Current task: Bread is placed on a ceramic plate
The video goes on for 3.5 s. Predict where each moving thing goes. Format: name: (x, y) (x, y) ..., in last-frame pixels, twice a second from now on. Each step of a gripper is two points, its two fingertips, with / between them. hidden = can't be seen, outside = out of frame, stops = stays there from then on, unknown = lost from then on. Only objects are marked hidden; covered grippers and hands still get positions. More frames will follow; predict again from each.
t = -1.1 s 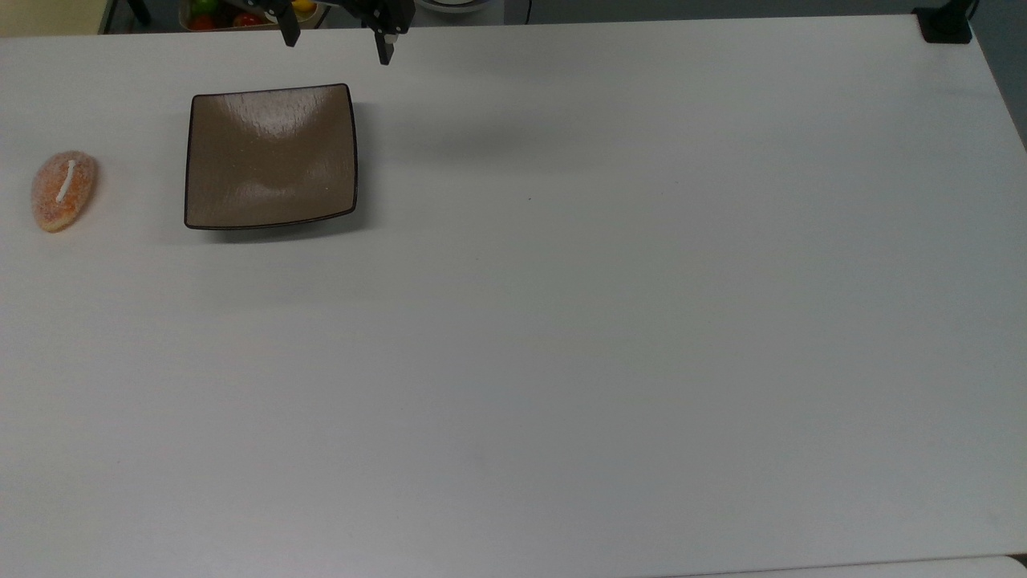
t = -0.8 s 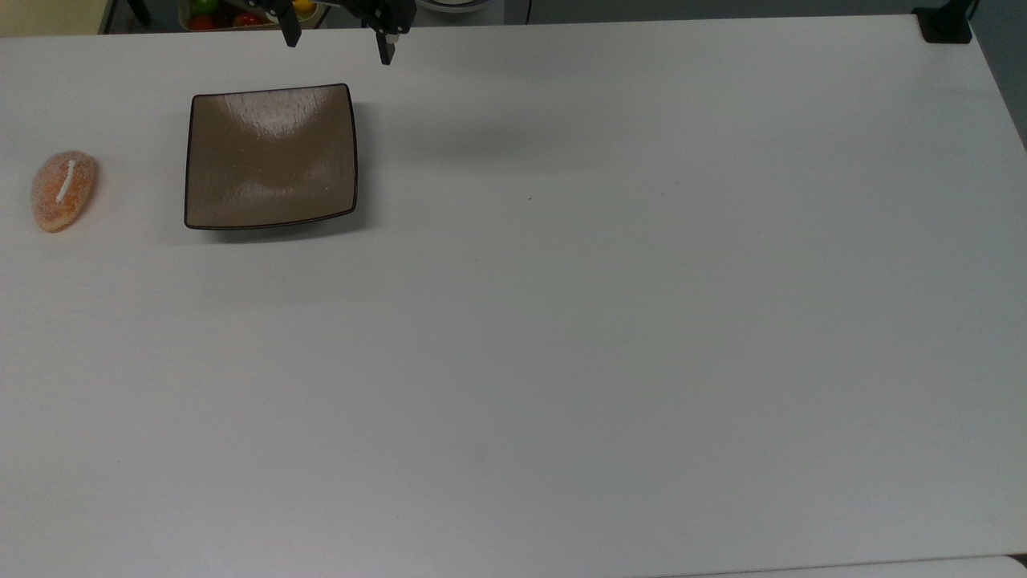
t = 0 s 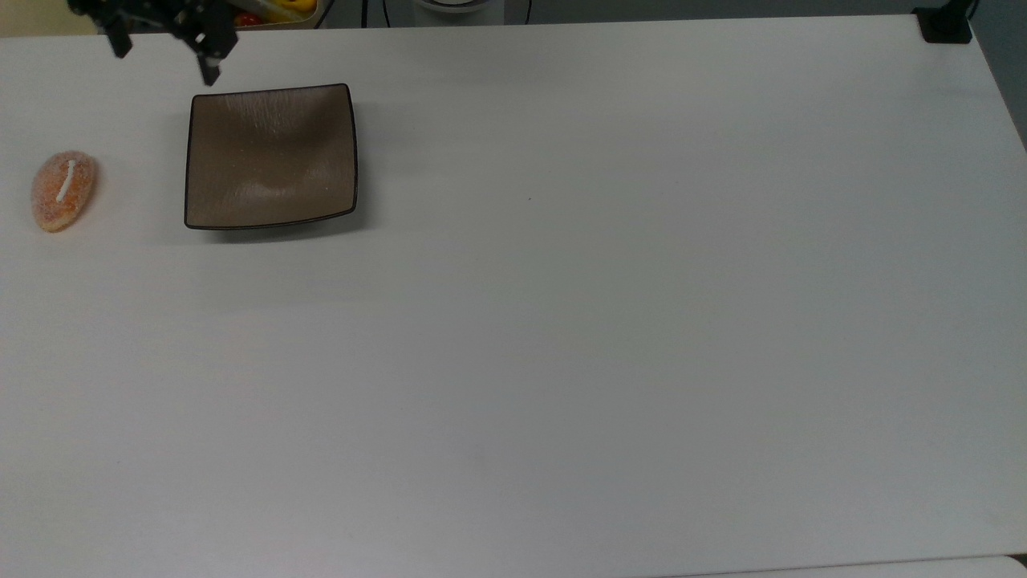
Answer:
sugared oval bread: (64, 191) (64, 191) (65, 191) (57, 183) (73, 157) (227, 159) (272, 170) (279, 170)
gripper: (132, 54)/(212, 80) (2, 137)/(79, 166) (37, 185)/(108, 206) (50, 195)/(76, 203) (44, 140)/(71, 149) (220, 162)/(250, 166) (222, 166)/(289, 175) (181, 136)/(253, 160)

